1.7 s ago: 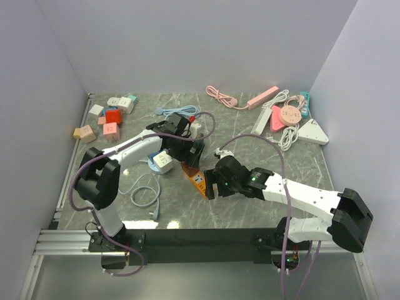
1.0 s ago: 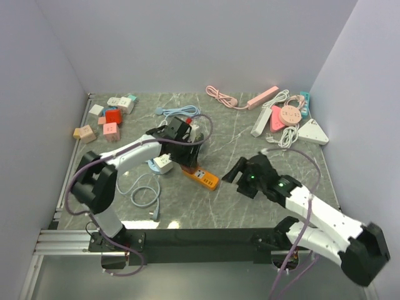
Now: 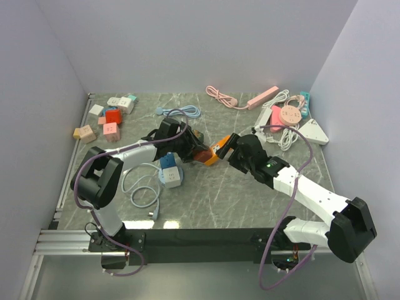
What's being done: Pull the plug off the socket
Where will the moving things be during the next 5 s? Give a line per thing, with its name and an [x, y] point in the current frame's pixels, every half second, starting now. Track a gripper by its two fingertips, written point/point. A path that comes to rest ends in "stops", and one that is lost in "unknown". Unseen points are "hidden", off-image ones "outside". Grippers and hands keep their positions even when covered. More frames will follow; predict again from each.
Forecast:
orange power strip: [216, 151] [220, 151] [228, 151] [236, 153] [257, 138] [288, 101] [286, 96] stops
brown cube plug: [202, 154] [206, 152] [195, 139] [178, 136] [110, 117] [108, 116] [99, 127] [97, 128] hidden [97, 127] [97, 127]
robot's left gripper: [200, 157]/[208, 149] [209, 157]/[215, 147] [198, 150]/[203, 140] [173, 139]/[182, 132] [106, 121]/[112, 112] [103, 125]/[112, 110] [107, 128]/[118, 113] [124, 127]/[136, 113] [144, 138]/[158, 126] [156, 161]/[176, 158] [165, 172]/[185, 172]
robot's right gripper: [218, 152]/[233, 161] [223, 143]/[230, 147] [217, 137]/[224, 140] [238, 141]/[245, 144] [262, 128]/[268, 132] [293, 94]/[296, 101] [289, 87]/[290, 93] [285, 84]/[288, 99] [230, 99]/[245, 107] [217, 156]/[235, 160] [221, 165]/[239, 170]

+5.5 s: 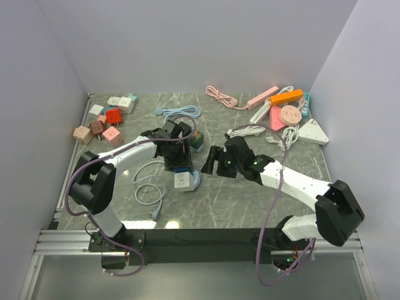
round light blue socket: [188, 179] [196, 174] [201, 173] [216, 173] [216, 171] [216, 170] [214, 167] [209, 165] stops
blue cube plug: [182, 166] [189, 162] [192, 161] [167, 144] hidden hidden hidden [79, 119] stops
white cube plug: [184, 181] [189, 178] [194, 178] [205, 178] [205, 176] [205, 174] [203, 171] [197, 168] [197, 170] [194, 168] [182, 155]
robot's left gripper: [180, 171]/[193, 169] [189, 167]/[200, 163] [193, 166]/[202, 162] [168, 147]/[177, 141] [103, 123]/[111, 114] [93, 123]/[104, 108] [139, 128]/[152, 117] [181, 161]/[193, 156] [186, 165]/[202, 163] [195, 169]/[207, 167] [184, 160]/[193, 157]
robot's right gripper: [202, 170]/[217, 173] [199, 171]/[210, 173] [200, 169]/[206, 170] [214, 169]/[220, 170] [218, 169]/[223, 170] [216, 169]/[222, 170] [209, 162]/[215, 165] [205, 160]/[210, 162] [205, 162]/[210, 164] [202, 160]/[207, 163] [202, 156]/[208, 157]

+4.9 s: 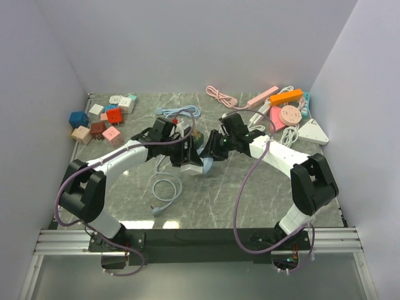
round light blue socket: [205, 161] [217, 171] [244, 162] [282, 108] [287, 90] [285, 100] [277, 113] [273, 119] stops
white cube plug: [192, 166] [155, 125] [111, 118] [110, 130] [112, 134] hidden hidden hidden hidden hidden hidden
pink cube plug: [113, 136] [113, 136] [113, 136] [118, 145] stops
robot's left gripper: [191, 166]/[201, 163] [153, 128]/[162, 123] [100, 122]/[106, 112] [102, 127]/[112, 111] [119, 126]/[128, 112] [126, 131]/[136, 117] [127, 133]/[137, 120] [136, 137]/[147, 125] [140, 146]/[151, 133] [140, 146]/[151, 134] [141, 148]/[152, 136]
robot's right gripper: [202, 157]/[207, 159] [215, 167]/[221, 168] [235, 166]/[240, 169] [289, 101]/[292, 107] [295, 78]/[296, 85] [287, 90]/[288, 103] [298, 96]/[304, 114] [218, 129]/[236, 133] [198, 135]/[211, 123] [187, 144]/[198, 132] [189, 144]/[198, 137]

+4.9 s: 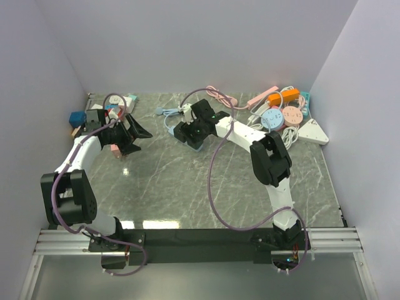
light blue power strip: [186, 139] [184, 144] [178, 155] [173, 162] [173, 162] [175, 158] [170, 159] [172, 165] [185, 178] [190, 187] [190, 187]
dark green cube plug: [196, 139] [193, 145] [188, 155] [184, 162] [183, 162] [186, 158] [197, 146] [209, 138] [215, 140] [215, 142] [200, 148]
black cube plug: [182, 131] [181, 136] [178, 145] [174, 151] [173, 151] [175, 146] [173, 148] [178, 155] [192, 170] [199, 181] [199, 181]
robot's left gripper: [141, 148]/[151, 136] [143, 155]/[153, 141] [156, 159]/[166, 144] [162, 162]/[169, 146] [171, 155]/[173, 150] [170, 149]/[174, 145] [170, 148]/[174, 144] [167, 149]/[171, 146] [187, 173]/[193, 168] [182, 172]/[195, 165] [175, 149]/[188, 154]
robot's right gripper: [189, 145]/[198, 136] [188, 150]/[197, 144] [181, 164]/[191, 163] [177, 163]/[187, 163] [176, 162]/[187, 162] [180, 159]/[191, 157] [189, 154]/[198, 155] [201, 139]/[211, 140] [209, 138]/[220, 138] [209, 140]/[220, 142] [193, 143]/[200, 150]

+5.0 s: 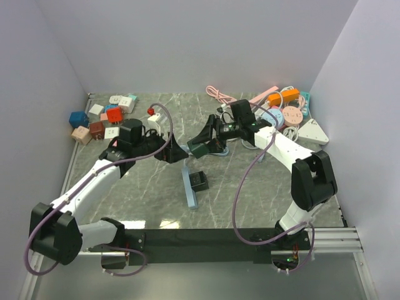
brown cube plug: [97, 130] [97, 130] [97, 130] [97, 130] [97, 130] [97, 130] [90, 133] stops
light blue power strip: [190, 187] [190, 187] [190, 187] [190, 187] [190, 187] [190, 187] [190, 187] [190, 187] [189, 188] [183, 188] [182, 172]
dark green cube plug: [199, 149] [192, 155] [190, 154] [191, 151] [162, 140] [114, 112] [109, 119] hidden [110, 120] stops
black cube plug: [199, 181] [199, 181] [199, 181] [199, 181] [199, 181] [199, 181] [199, 181] [199, 181] [198, 182] [193, 183] [191, 165]
beige cube plug: [82, 135] [82, 135] [82, 135] [82, 135] [82, 135] hidden [72, 149] stops
red cube plug: [114, 115] [114, 115] [114, 115] [114, 115] [114, 115] [114, 115] [112, 107] stops
robot's left gripper: [175, 149]/[188, 155] [181, 150]/[191, 161] [188, 152]/[195, 159] [189, 145]/[195, 154] [159, 139]/[169, 143] [112, 115]/[122, 109] [102, 127]/[115, 115] [127, 126]/[140, 115] [149, 159]/[161, 149] [159, 170]/[172, 159] [170, 171]/[185, 165]
robot's right gripper: [193, 143]/[200, 151] [185, 151]/[191, 161] [180, 149]/[185, 160] [191, 142]/[194, 154] [217, 128]/[221, 140] [207, 148]/[215, 156] [206, 169]/[219, 169] [197, 176]/[211, 175] [189, 179]/[200, 180] [189, 179]/[197, 182] [186, 154]/[196, 160]

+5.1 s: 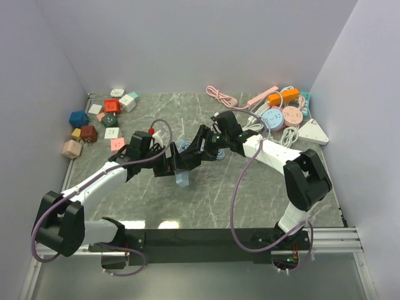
light blue power strip: [182, 167] [181, 166] [182, 165] [185, 164] [190, 163] [184, 160] [172, 153] [189, 172] [193, 175] stops
black cube plug: [190, 161] [190, 161] [191, 160] [195, 160] [200, 159] [194, 158] [207, 149] [211, 151] [211, 159] [204, 173] [198, 177]
robot's left gripper: [174, 173]/[189, 168] [182, 175]/[187, 174] [182, 173]/[186, 172] [181, 172]/[186, 172] [188, 169]/[192, 169] [183, 168]/[187, 167] [172, 161]/[176, 159] [186, 178]/[193, 176] [184, 172]/[196, 173] [182, 163]/[192, 177] [194, 170]/[200, 188]
robot's right gripper: [186, 152]/[195, 158] [186, 153]/[196, 160] [183, 154]/[195, 165] [185, 156]/[195, 164] [197, 156]/[205, 164] [189, 154]/[198, 163] [203, 146]/[211, 154] [206, 148]/[214, 155] [207, 157]/[216, 163] [200, 171]/[207, 176] [193, 176]/[200, 181]

